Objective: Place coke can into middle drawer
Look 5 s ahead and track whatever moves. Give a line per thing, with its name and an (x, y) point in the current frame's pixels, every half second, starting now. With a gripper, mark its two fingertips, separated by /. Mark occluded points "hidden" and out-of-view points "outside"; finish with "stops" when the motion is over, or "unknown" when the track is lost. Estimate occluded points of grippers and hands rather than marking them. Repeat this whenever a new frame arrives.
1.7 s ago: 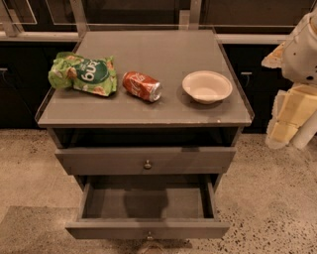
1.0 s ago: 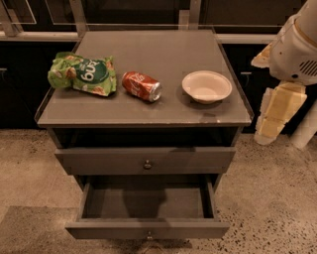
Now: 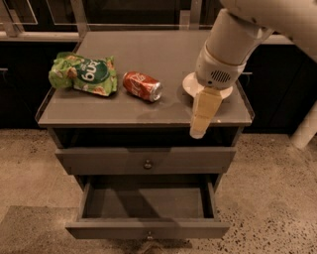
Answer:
robot gripper: (197, 135)/(196, 122) (197, 127)/(199, 116) (188, 105)/(192, 97) (174, 81)/(178, 76) (156, 70)/(160, 64) (146, 69)/(151, 64) (137, 69)/(142, 63) (131, 69)/(136, 62) (130, 69)/(135, 63) (135, 77)/(139, 69) (135, 85)/(139, 76)

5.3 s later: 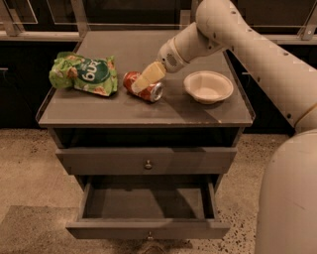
red coke can: (142, 87) (142, 87) (139, 84) (138, 84) (138, 83) (140, 83) (154, 81) (174, 97) (192, 117) (194, 121) (201, 148)
robot gripper: (135, 89)/(139, 79) (132, 95)/(136, 82) (131, 97)/(136, 82) (133, 93)/(137, 81) (134, 92)/(138, 81) (136, 92)/(140, 80) (149, 89)/(152, 78) (167, 104)/(171, 93) (182, 123)/(188, 111) (184, 127)/(189, 115) (191, 151)/(197, 140)

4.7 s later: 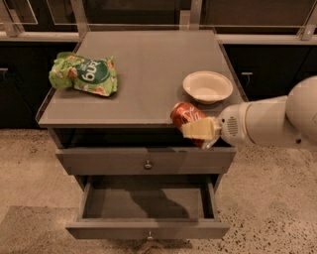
red coke can: (195, 126) (205, 159) (208, 177) (206, 186) (202, 192) (195, 192) (198, 192) (194, 197) (188, 197) (184, 196) (183, 196)
robot gripper: (184, 131)/(191, 119) (194, 162)/(200, 150) (197, 178)/(204, 168) (196, 187)/(203, 177) (193, 191)/(200, 185) (186, 191)/(194, 186) (188, 190)/(197, 186) (185, 193)/(194, 190) (180, 193)/(190, 190) (176, 193)/(186, 190) (175, 193)/(186, 190)

